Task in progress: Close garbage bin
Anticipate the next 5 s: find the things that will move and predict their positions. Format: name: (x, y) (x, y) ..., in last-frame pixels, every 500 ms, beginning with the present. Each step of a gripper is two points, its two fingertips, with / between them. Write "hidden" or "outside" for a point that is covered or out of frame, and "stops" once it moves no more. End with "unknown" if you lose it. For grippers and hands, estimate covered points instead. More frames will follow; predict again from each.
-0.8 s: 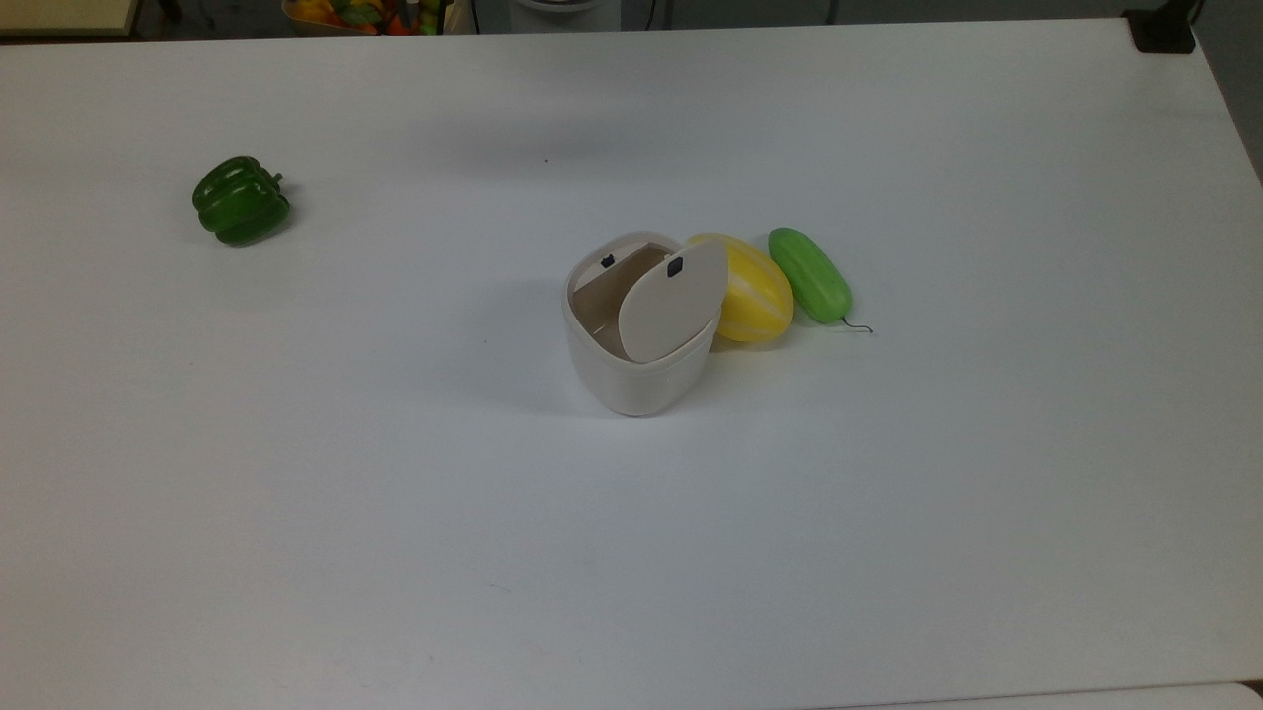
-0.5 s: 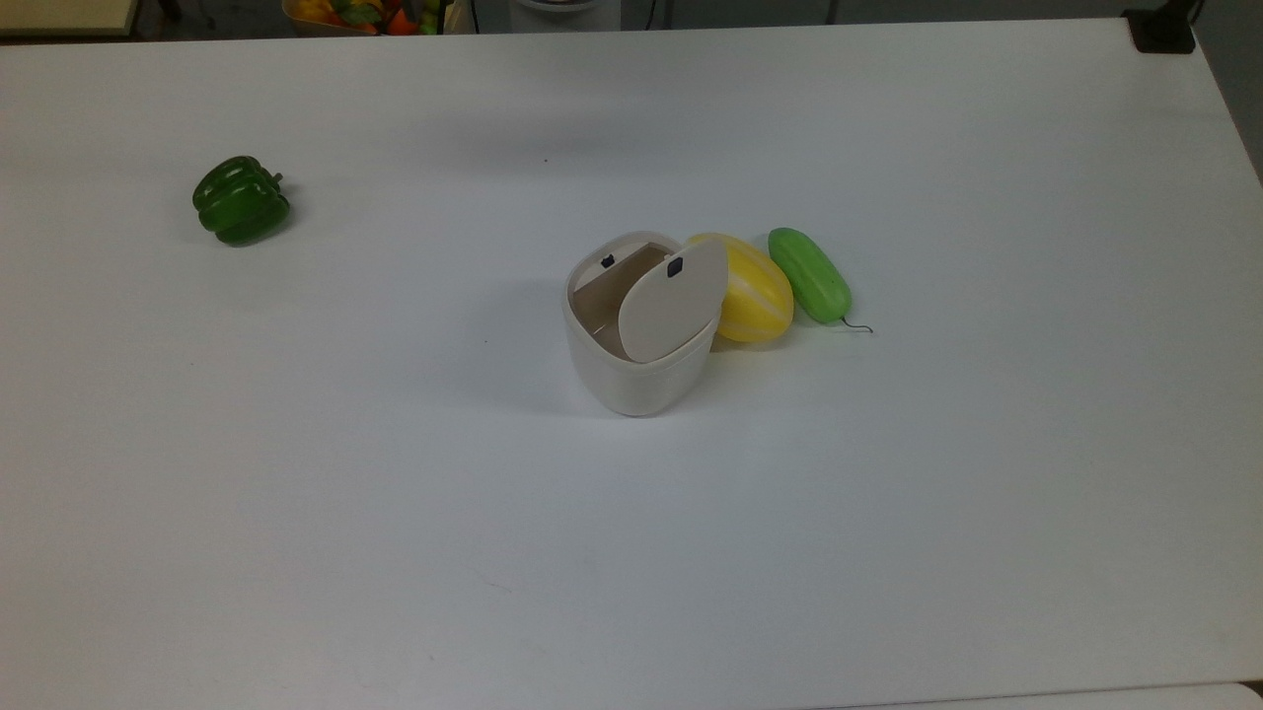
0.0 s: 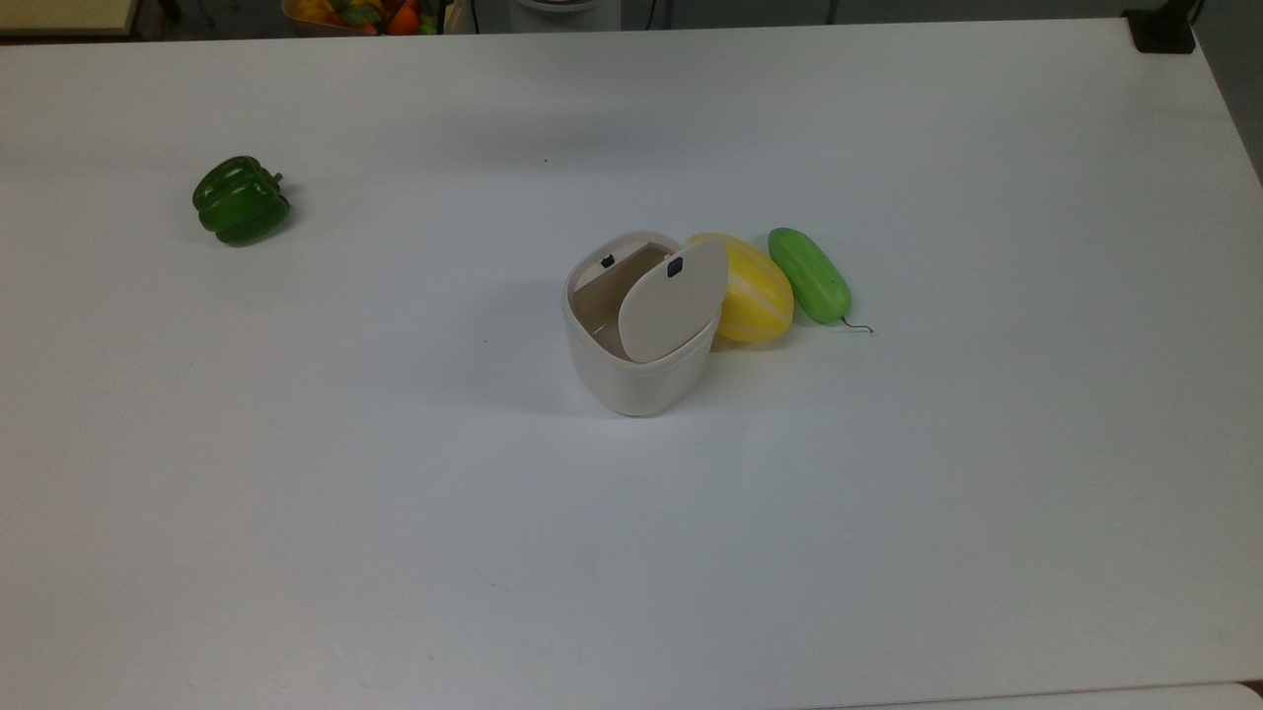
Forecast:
white garbage bin lid: (673, 302) (673, 302) (673, 302) (673, 302) (673, 302) (673, 302) (673, 302) (673, 302) (666, 296) (651, 291) (644, 295)
gripper: outside/(434, 17) (337, 3)/(439, 17) (371, 10)/(426, 14) (406, 19)/(414, 19) (433, 73)/(442, 71) (555, 142)/(564, 139) (636, 247)/(645, 243) (673, 293)/(682, 289) (674, 285)/(682, 281) (631, 276)/(639, 272) (611, 290)/(618, 286)

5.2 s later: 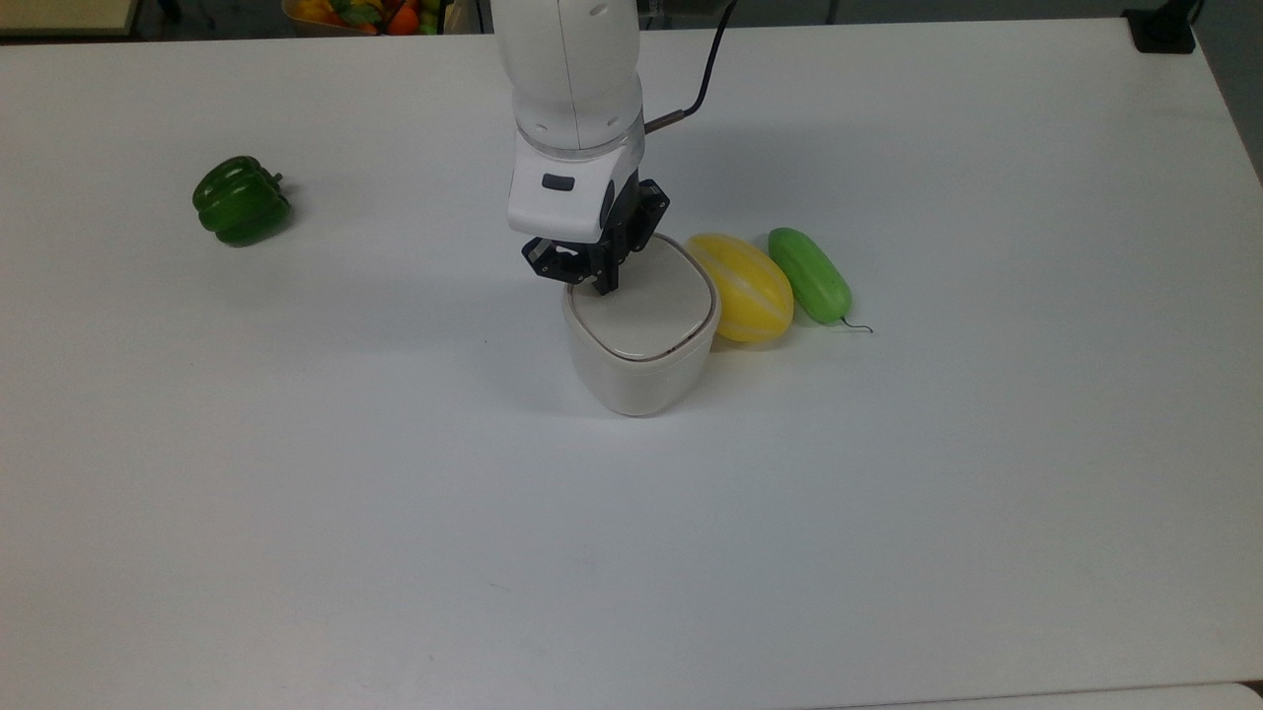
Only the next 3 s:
gripper: (609, 294)/(616, 290) (609, 297)/(616, 293) (601, 295)/(609, 291) (503, 204)/(522, 198) (376, 52)/(453, 41) outside outside

